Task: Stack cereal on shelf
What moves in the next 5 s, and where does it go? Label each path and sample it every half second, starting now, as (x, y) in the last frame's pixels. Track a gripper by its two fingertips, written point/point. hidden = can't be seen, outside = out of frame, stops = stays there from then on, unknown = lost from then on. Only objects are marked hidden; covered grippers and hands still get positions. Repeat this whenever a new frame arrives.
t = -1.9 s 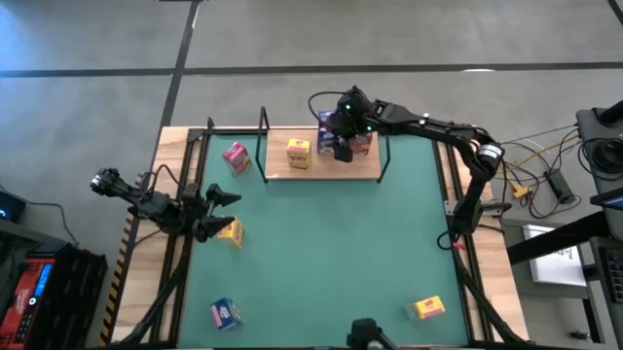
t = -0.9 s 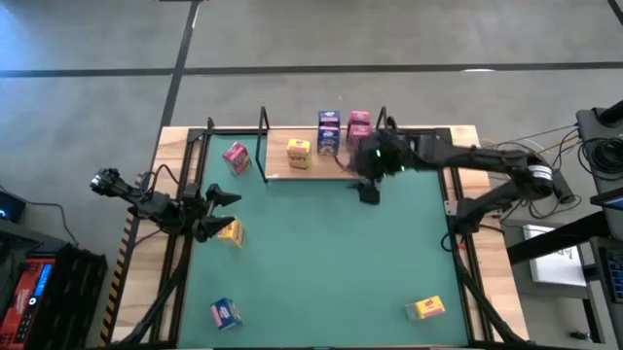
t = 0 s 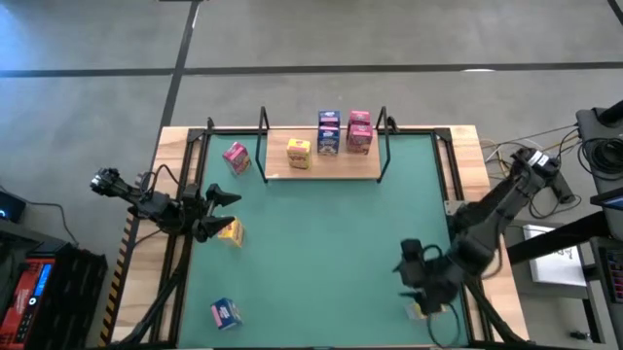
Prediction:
robot's right gripper: (399, 294)/(393, 273) (423, 318)/(417, 296) (432, 320)/(424, 298) (428, 313)/(425, 291) (421, 301)/(436, 292) (422, 309)/(440, 309) (428, 324)/(449, 326) (423, 325)/(450, 330) (415, 316)/(443, 323) (415, 311)/(442, 319) (416, 312)/(438, 318)

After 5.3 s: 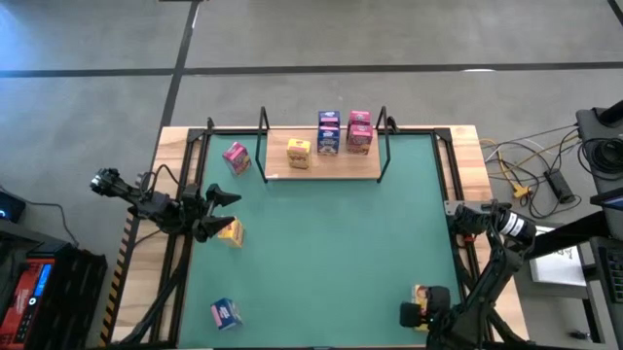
yellow cereal box: (424, 308) (404, 314) (382, 307) (364, 303) (347, 298) (345, 298) (342, 298) (339, 294) (338, 292) (337, 289) (335, 287)
robot's right gripper: (417, 315)/(436, 318) (400, 324)/(419, 320) (374, 319)/(391, 310) (357, 307)/(378, 304) (337, 299)/(357, 301) (339, 306)/(360, 306) (331, 301)/(352, 300) (329, 297)/(349, 297) (327, 294)/(348, 294) (323, 292)/(350, 292) (317, 288)/(347, 289)

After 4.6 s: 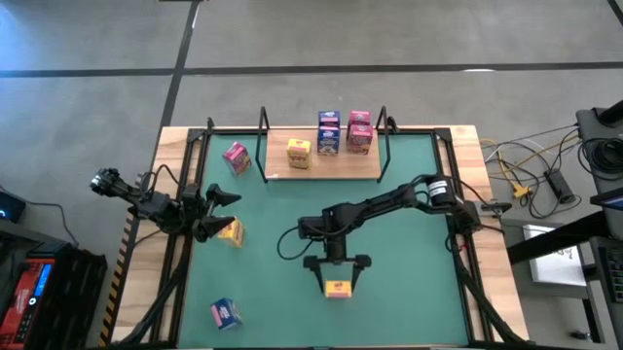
robot's right gripper: (323, 292)/(351, 292) (318, 288)/(348, 289) (326, 281)/(354, 278) (316, 270)/(331, 252) (305, 253)/(315, 230) (301, 226)/(309, 202) (332, 221)/(333, 197) (362, 216)/(362, 192) (369, 214)/(371, 191) stops

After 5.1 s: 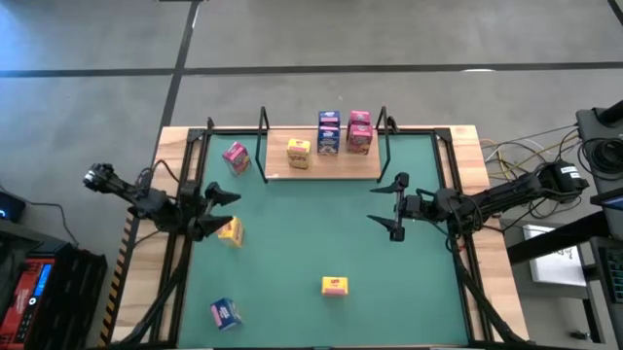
robot's left gripper: (241, 197)/(234, 216) (246, 186)/(251, 211) (258, 186)/(268, 212) (272, 184)/(284, 209) (287, 184)/(301, 208) (295, 177)/(304, 205) (296, 149)/(298, 176) (301, 140)/(304, 166) (304, 130)/(306, 154) (303, 133)/(303, 153) (302, 136)/(302, 149)

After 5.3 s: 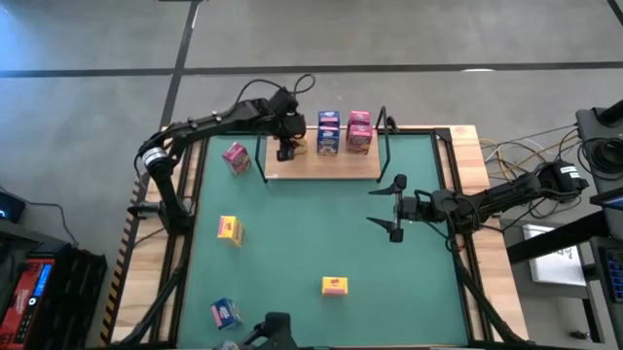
yellow cereal box: (296, 141) (295, 126) stops
robot's left gripper: (299, 134)/(300, 145) (298, 119)/(299, 130) (300, 118)/(300, 129) (297, 120)/(297, 130) (296, 121)/(296, 131) (296, 121)/(297, 133) (294, 119)/(295, 133) (294, 117)/(295, 132) (291, 113)/(292, 128) (290, 117)/(291, 132) (294, 122)/(295, 138)

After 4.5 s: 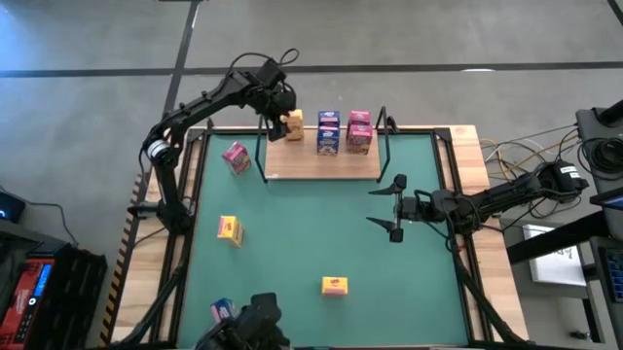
robot's left gripper: (290, 117)/(291, 132) (294, 122)/(295, 138) (310, 159)/(310, 177) (314, 197)/(314, 217) (312, 236)/(314, 258) (312, 262)/(314, 285) (319, 270)/(321, 292) (330, 279)/(331, 301) (337, 277)/(338, 299) (337, 278)/(336, 299) (339, 271)/(337, 290)

